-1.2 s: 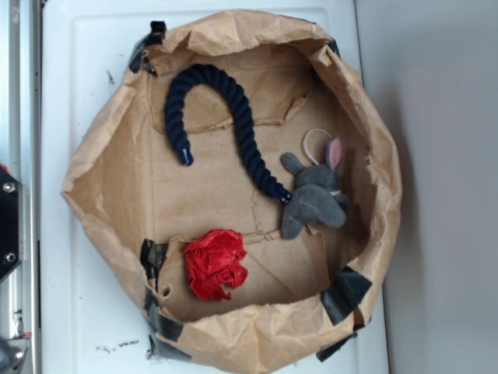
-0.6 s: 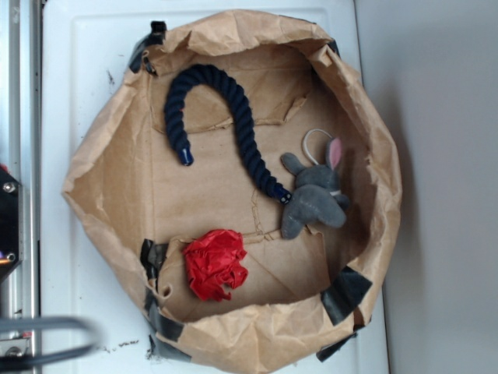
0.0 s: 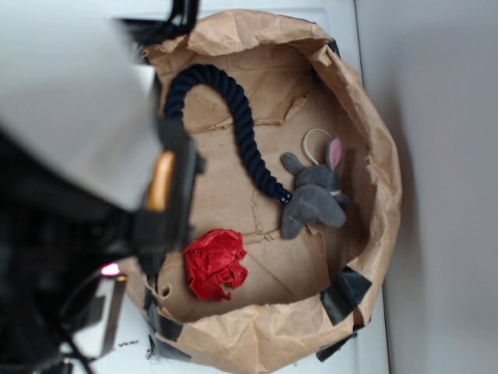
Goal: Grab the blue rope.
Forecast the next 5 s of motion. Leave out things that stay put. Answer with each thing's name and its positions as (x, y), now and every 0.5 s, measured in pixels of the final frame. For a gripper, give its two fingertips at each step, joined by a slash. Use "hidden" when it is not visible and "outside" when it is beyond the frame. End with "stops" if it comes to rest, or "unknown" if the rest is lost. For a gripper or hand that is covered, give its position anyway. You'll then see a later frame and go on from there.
gray plush bunny: (314, 193) (314, 193) (314, 193) (314, 193) (314, 193) (318, 191) (324, 188) (330, 185) (331, 186) (324, 192) (321, 196)
black robot gripper: (97, 230)/(144, 234) (180, 158)/(226, 168) (170, 148)/(215, 162) (190, 127)/(234, 142) (210, 106)/(252, 122) (232, 101)/(273, 118) (255, 106)/(294, 125) (278, 112)/(316, 131) (284, 110)/(320, 130) (263, 97)/(300, 116) (241, 97)/(279, 115)

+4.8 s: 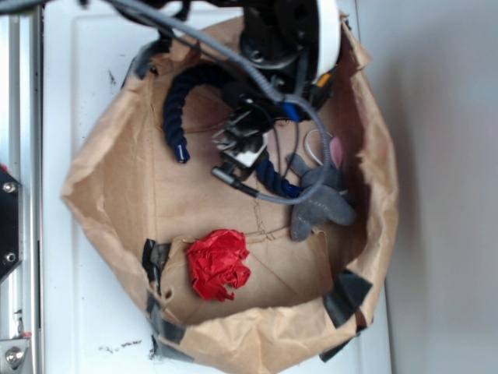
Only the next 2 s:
dark blue rope: (224, 122) (225, 122) (232, 122) (232, 115) (232, 111)
gray plush bunny: (321, 196) (323, 195) (334, 189) (329, 188) (326, 187)
black robot gripper: (251, 89)/(288, 108) (236, 109)/(272, 126) (258, 131)/(287, 142) (258, 116)/(282, 126) (258, 108)/(279, 116)

